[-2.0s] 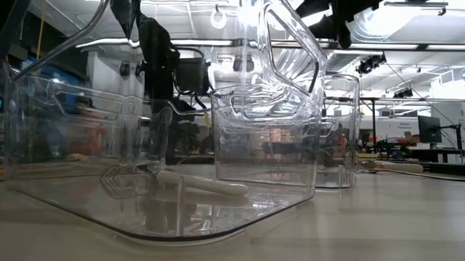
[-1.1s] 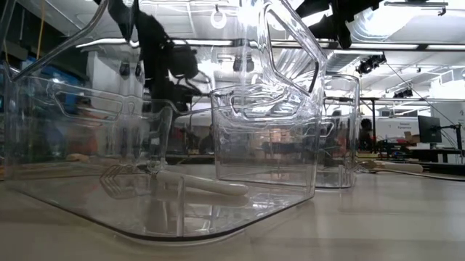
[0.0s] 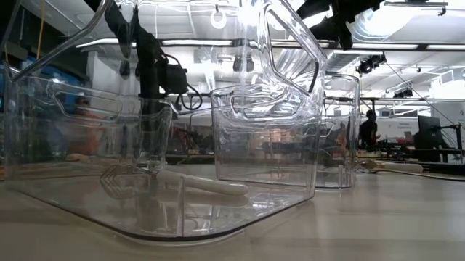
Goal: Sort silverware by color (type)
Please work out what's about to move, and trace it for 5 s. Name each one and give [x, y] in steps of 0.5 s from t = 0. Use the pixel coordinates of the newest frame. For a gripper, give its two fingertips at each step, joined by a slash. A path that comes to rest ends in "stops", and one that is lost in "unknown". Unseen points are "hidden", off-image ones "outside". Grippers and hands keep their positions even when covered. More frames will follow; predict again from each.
white-handled fork: [154, 164] [154, 164] [154, 164] [154, 164] [155, 156] [156, 149] [171, 93] [193, 35] [198, 21] [198, 17] [178, 8]
robot's left gripper: [156, 138]/[148, 140] [153, 141]/[143, 142] [149, 149]/[141, 149] [145, 157]/[138, 156] [146, 152]/[144, 152] [156, 134]/[155, 134] [179, 69]/[179, 69] [203, 7]/[203, 6] outside outside outside
robot's right gripper: [290, 26]/[296, 40] [293, 34]/[300, 47] [295, 38]/[302, 51] [296, 40]/[303, 52] [297, 41]/[303, 53] [297, 41]/[303, 53] [288, 21]/[294, 36] [281, 8]/[285, 24] [258, 7]/[260, 23] [255, 3]/[256, 19] [255, 3]/[256, 20]

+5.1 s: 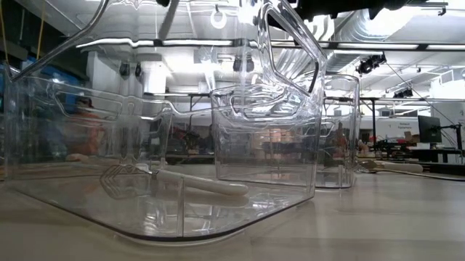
white-handled fork: [174, 6] [160, 55] [141, 132] [127, 166] [128, 172] [130, 177] stops
robot's left gripper: outside [160, 29]/[158, 28] [145, 95]/[138, 94] [161, 98]/[136, 95] [170, 55]/[144, 45] outside outside outside outside outside outside
robot's right gripper: [255, 3]/[256, 19] [256, 8]/[257, 23] [256, 8]/[257, 24] [256, 8]/[257, 24] [256, 7]/[257, 23] [255, 7]/[257, 22] outside/[256, 12] outside/[256, 14] [296, 41]/[307, 45] [354, 104]/[367, 102] [369, 145]/[384, 145]

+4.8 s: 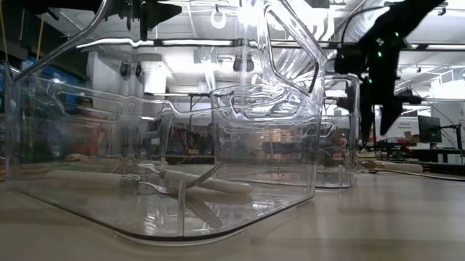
white-handled fork: [386, 167] [386, 167] [386, 167] [380, 167] [374, 157] [337, 81] [301, 40] [275, 24] [252, 9] hidden [205, 109]
robot's right gripper: [367, 138]/[382, 137] [371, 155]/[387, 154] [371, 168]/[388, 167] [377, 169]/[379, 168] [374, 162]/[375, 162] [329, 76]/[329, 76] [273, 12]/[273, 13] outside outside outside [167, 72]/[169, 74]

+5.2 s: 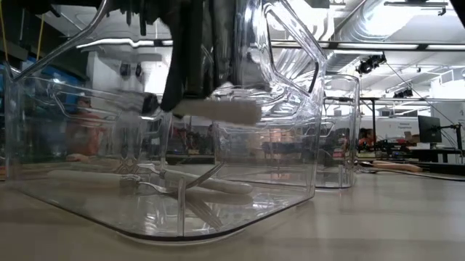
white-handled fork: [205, 109] [210, 138] [232, 182] stops
robot's left gripper: outside outside outside outside outside outside outside outside outside outside [181, 12]/[186, 0]
robot's right gripper: [175, 110]/[177, 111] [175, 129]/[183, 133] [171, 120]/[185, 128] [202, 35]/[216, 56] [304, 36]/[303, 49] outside/[289, 16] outside outside stops

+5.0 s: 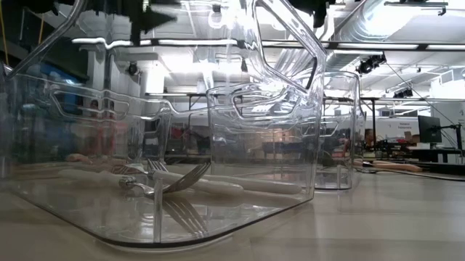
white-handled fork: [145, 165] [145, 165] [145, 165] [145, 165] [145, 165] [147, 164] [150, 149] [172, 98] [185, 49] [183, 10] [169, 3]
robot's left gripper: [181, 12]/[186, 0] [168, 79]/[175, 76] [148, 139]/[155, 139] [157, 142]/[160, 143] [152, 152]/[152, 153] [146, 153]/[146, 153] [156, 135]/[156, 135] [187, 86]/[187, 86] outside outside outside
robot's right gripper: outside outside/[274, 4] outside/[274, 10] outside/[275, 14] [267, 8]/[271, 25] [265, 8]/[269, 26] [265, 7]/[269, 25] [265, 8]/[269, 26] outside/[266, 6] outside outside

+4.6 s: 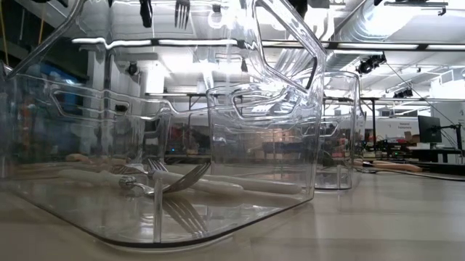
white-handled fork: [132, 181] [132, 181] [131, 180] [130, 180] [129, 180] [122, 182] stops
white-handled fork: [182, 2] [166, 3] [159, 43] [155, 93] [154, 125] [138, 180] stops
robot's left gripper: outside outside outside [166, 47]/[166, 47] [163, 83]/[163, 83] [168, 84]/[149, 71] [186, 47]/[174, 29] outside outside outside outside
robot's right gripper: outside outside/[260, 0] [260, 12]/[263, 26] [261, 21]/[264, 34] [262, 25]/[265, 38] [262, 25]/[265, 38] [261, 17]/[263, 32] outside/[260, 11] outside/[259, 3] outside/[259, 3] outside/[260, 11]

